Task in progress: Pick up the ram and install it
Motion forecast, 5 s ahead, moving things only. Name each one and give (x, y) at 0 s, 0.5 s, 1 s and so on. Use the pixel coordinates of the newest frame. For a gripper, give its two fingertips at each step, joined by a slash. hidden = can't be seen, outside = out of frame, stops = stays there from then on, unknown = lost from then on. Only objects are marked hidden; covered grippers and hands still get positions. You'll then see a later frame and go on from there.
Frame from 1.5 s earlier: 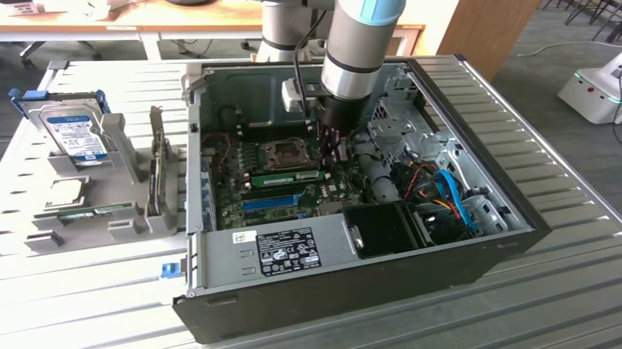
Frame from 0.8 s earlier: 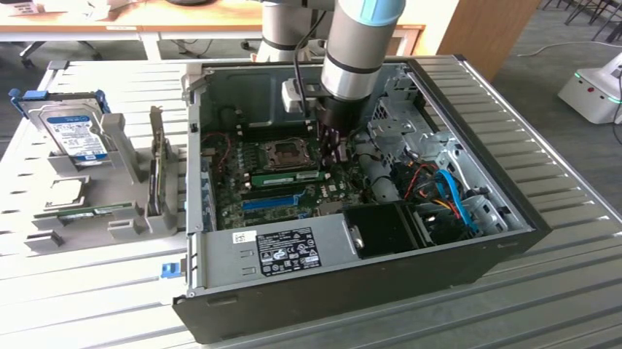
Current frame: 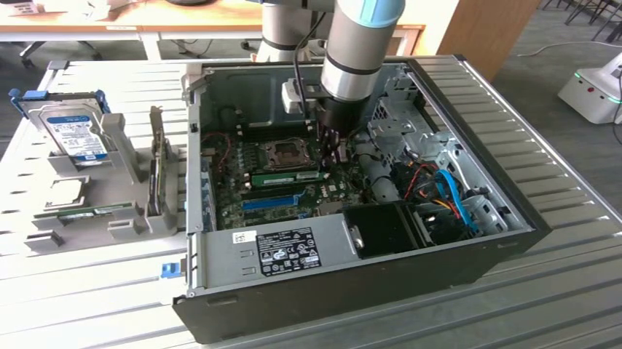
robot gripper: (328, 173)/(327, 170) (328, 173)/(327, 170) (328, 173)/(327, 170) (328, 171)/(327, 168) (328, 168)/(327, 165) (327, 164)/(326, 162) (327, 162)/(326, 159) stops

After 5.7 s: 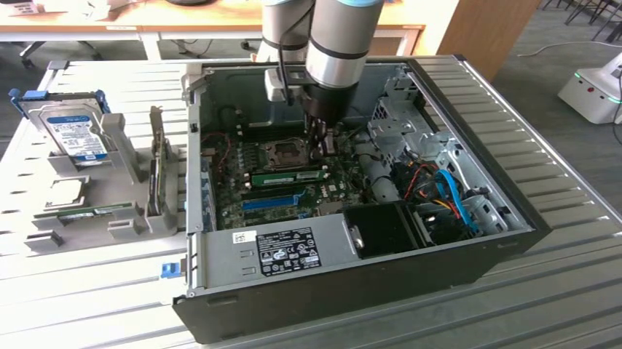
robot gripper: (314, 161)/(313, 158) (307, 162)/(306, 159) (300, 163)/(299, 160) (292, 164)/(291, 161) (286, 165)/(285, 162) (283, 166)/(282, 163) (279, 166)/(278, 163) stops

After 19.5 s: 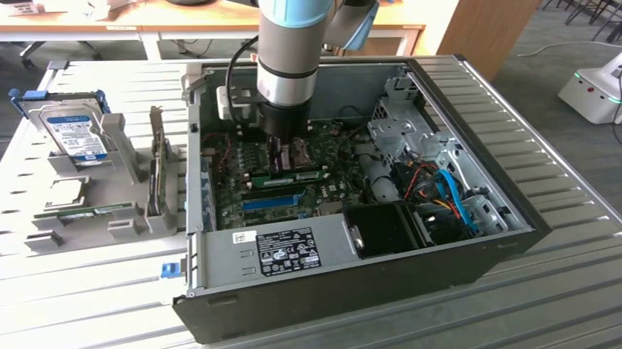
robot gripper: (277, 177)/(276, 174) (277, 177)/(276, 174) (277, 177)/(276, 174) (277, 177)/(276, 174) (277, 177)/(276, 174) (277, 177)/(276, 174) (277, 176)/(276, 173) (277, 171)/(276, 168) (277, 167)/(276, 164) (277, 163)/(276, 160) (277, 160)/(276, 157)

